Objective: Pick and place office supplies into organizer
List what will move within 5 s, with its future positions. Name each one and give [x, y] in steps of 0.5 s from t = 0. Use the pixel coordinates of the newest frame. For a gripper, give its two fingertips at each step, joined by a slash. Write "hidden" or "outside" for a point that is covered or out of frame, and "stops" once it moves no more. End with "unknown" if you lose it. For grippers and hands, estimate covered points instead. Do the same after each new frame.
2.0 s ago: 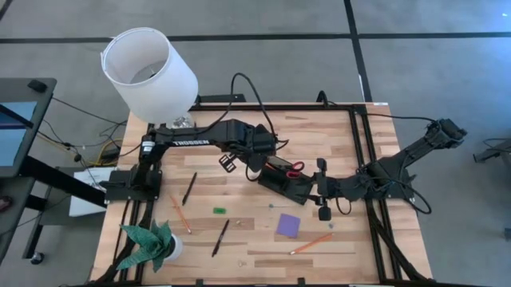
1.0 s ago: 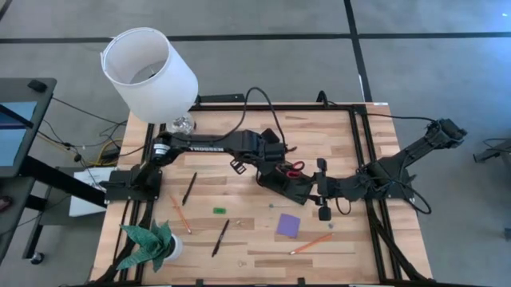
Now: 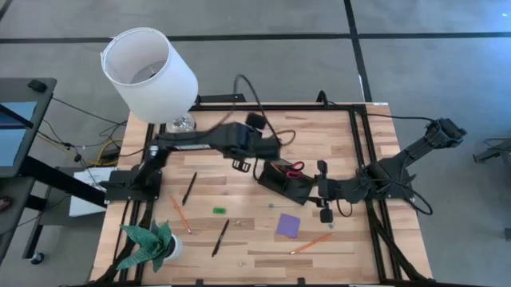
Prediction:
robot's left gripper: [253, 138]/[252, 142] [228, 126]/[229, 131] [222, 127]/[223, 132] [218, 156]/[220, 161] [208, 178]/[210, 182] [193, 173]/[196, 177] [186, 184]/[189, 187] [180, 171]/[184, 174] [174, 169]/[178, 171] [182, 174]/[186, 178] [186, 175]/[193, 181]
robot's right gripper: [297, 197]/[297, 189] [297, 202]/[296, 193] [279, 204]/[279, 195] [273, 212]/[272, 204] [275, 218]/[274, 210] stops

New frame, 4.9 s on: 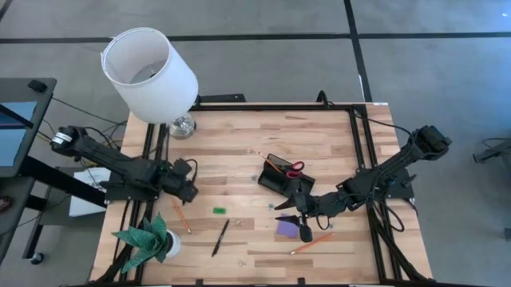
black pen: [189, 188] [189, 188] [189, 188] [189, 188] hidden hidden [211, 186] [212, 191] stops
robot's left gripper: [187, 178]/[193, 184] [190, 176]/[196, 182] [192, 175]/[199, 181] [193, 176]/[199, 178] [198, 178]/[198, 178] [212, 178]/[212, 178] [226, 174]/[226, 174] [219, 188]/[221, 191] [214, 194]/[216, 197] [201, 202]/[204, 206] [204, 203]/[207, 206]

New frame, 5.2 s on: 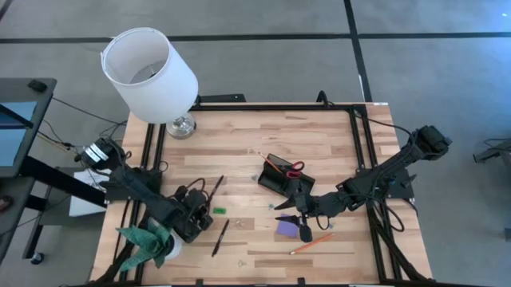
robot's right gripper: [275, 219]/[274, 210] [275, 219]/[274, 210] [275, 219]/[274, 210] [275, 219]/[274, 210] [275, 219]/[274, 210] [275, 219]/[274, 210] [275, 218]/[274, 210] [263, 198]/[264, 190] [237, 187]/[235, 180] [231, 181]/[229, 175] [234, 182]/[232, 176]

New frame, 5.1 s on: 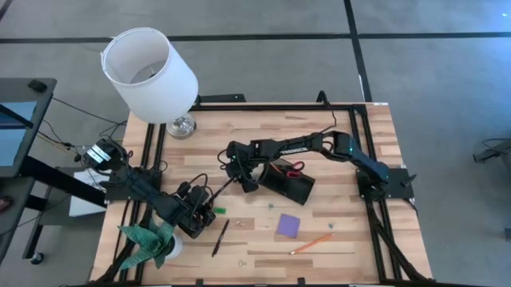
black pen: [221, 190] [222, 189] [223, 188] [223, 188] [232, 182] [233, 183] [234, 186] stops
robot's left gripper: [208, 196]/[212, 202] [208, 196]/[213, 201] [210, 199]/[210, 199] [212, 197]/[212, 198] [217, 195]/[217, 196] [207, 188]/[207, 188] [197, 181]/[198, 182] stops
robot's right gripper: [234, 183]/[232, 177] [234, 184]/[232, 180] [234, 183]/[233, 182] [231, 185]/[231, 184] [226, 185]/[226, 185] [235, 190]/[235, 189] [231, 189]/[229, 186] [226, 203]/[220, 193] [224, 196]/[221, 188] [227, 196]/[224, 192] [223, 196]/[223, 195]

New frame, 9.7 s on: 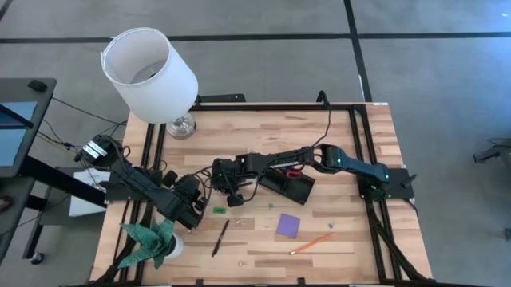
black pen: [236, 187] [236, 190] [237, 189] [236, 188] [236, 189] [234, 183] [239, 181] [244, 179] [253, 169] [260, 169] [262, 168]
robot's right gripper: [222, 191]/[222, 190] [220, 196]/[218, 188] [218, 199]/[215, 191] [218, 192]/[217, 186] [219, 190]/[218, 187] [217, 188]/[217, 187] [219, 189]/[218, 187] [238, 180]/[235, 172] [244, 172]/[242, 165] [254, 167]/[250, 162] [252, 167]/[249, 162]

